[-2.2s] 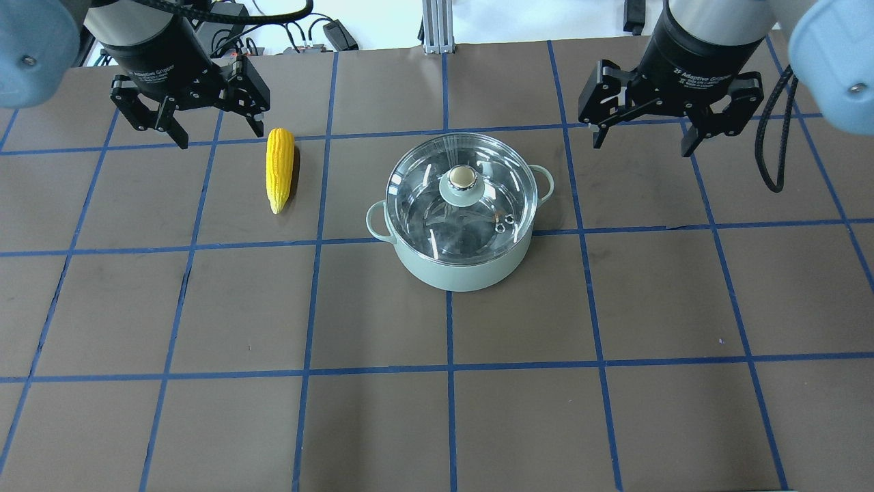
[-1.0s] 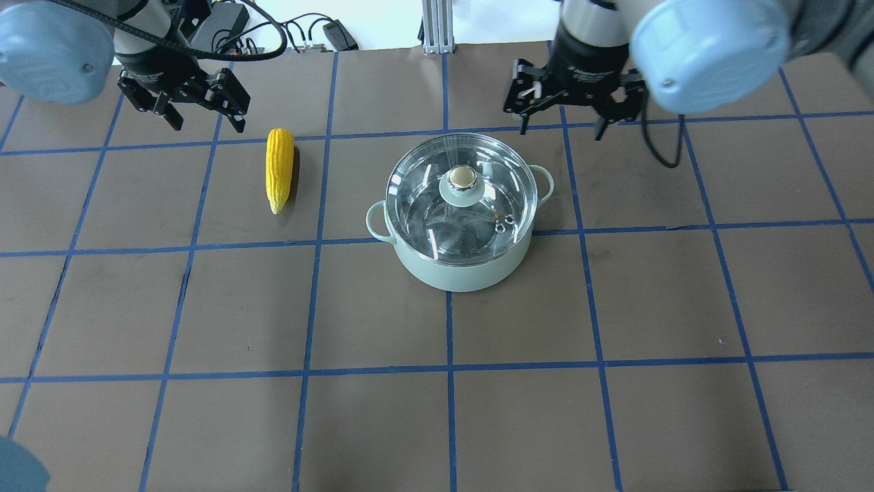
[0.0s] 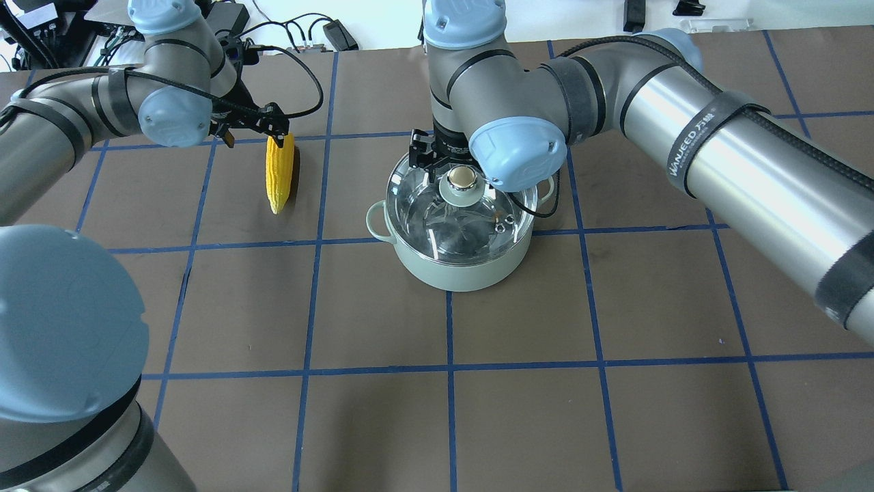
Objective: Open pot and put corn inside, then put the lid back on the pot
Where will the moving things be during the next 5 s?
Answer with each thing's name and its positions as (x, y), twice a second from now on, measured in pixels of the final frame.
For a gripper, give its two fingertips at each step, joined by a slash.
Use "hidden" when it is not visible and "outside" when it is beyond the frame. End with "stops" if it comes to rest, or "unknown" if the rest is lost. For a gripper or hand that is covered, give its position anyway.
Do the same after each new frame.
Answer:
yellow corn cob: (280, 169) (280, 169) (274, 169) (263, 156) (333, 153) (412, 179) (443, 203) (450, 210) (459, 212) stops
glass pot lid with knob: (462, 198) (462, 197) (487, 165) (606, 162) (666, 179) (671, 180) (671, 180) (670, 180) (669, 180) (646, 172) (583, 161)
robot's left gripper: (241, 150)/(285, 150) (258, 161)/(299, 158) (271, 165)/(289, 164) (260, 150)/(280, 147) (351, 139)/(354, 138) (426, 169)/(429, 169) (448, 191)/(452, 191) (449, 194)/(463, 194) (421, 193)/(472, 196) (378, 176)/(433, 183) (271, 149)/(331, 155)
robot's right gripper: (434, 182)/(487, 188) (447, 183)/(476, 186) (465, 148)/(497, 152) (591, 137)/(630, 141) (651, 152)/(694, 154) (654, 154)/(697, 156) (653, 154)/(696, 156) (651, 154)/(694, 156) (652, 154)/(695, 156) (652, 149)/(694, 149) (562, 138)/(599, 140)

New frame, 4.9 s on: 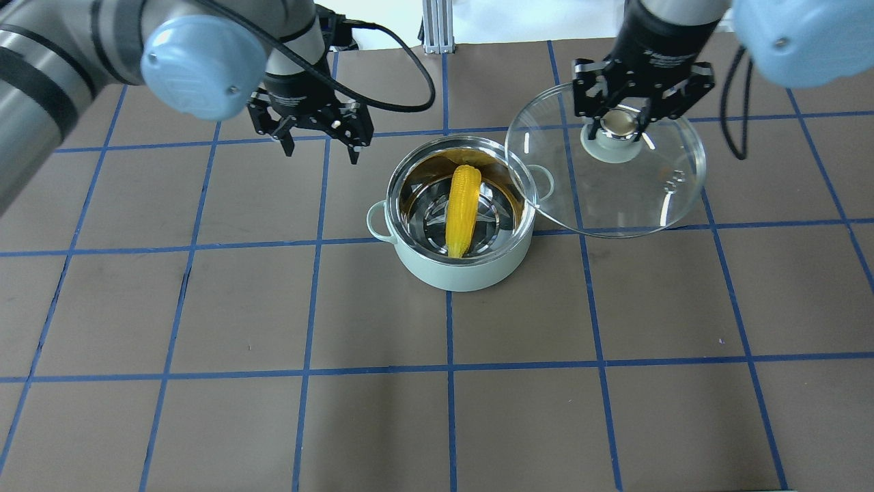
glass pot lid with knob: (605, 157) (516, 171) (474, 183) (467, 191) (463, 195) stops
robot's left gripper: (296, 153)/(355, 160) (231, 144)/(296, 149) stops
robot's right gripper: (597, 137)/(636, 139) (479, 155)/(511, 158) (460, 169)/(490, 173) (456, 174)/(485, 179) (448, 178)/(477, 183) (449, 180)/(477, 185) (447, 181)/(476, 186) (447, 182)/(476, 187) (447, 181)/(476, 186) (448, 181)/(477, 186) (436, 172)/(492, 180)

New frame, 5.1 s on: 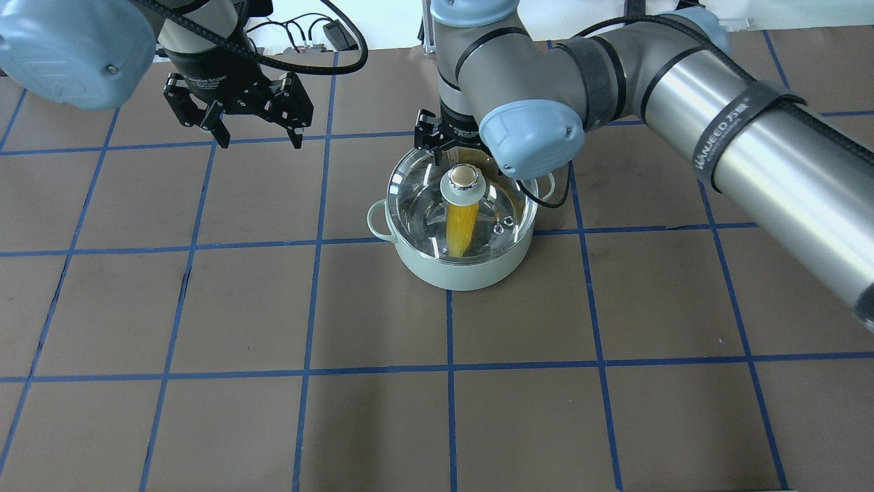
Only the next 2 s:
robot's right gripper: (439, 166)/(495, 175) (522, 131)/(593, 141) (592, 136)/(673, 144) (596, 135)/(677, 142) (597, 130)/(678, 136)

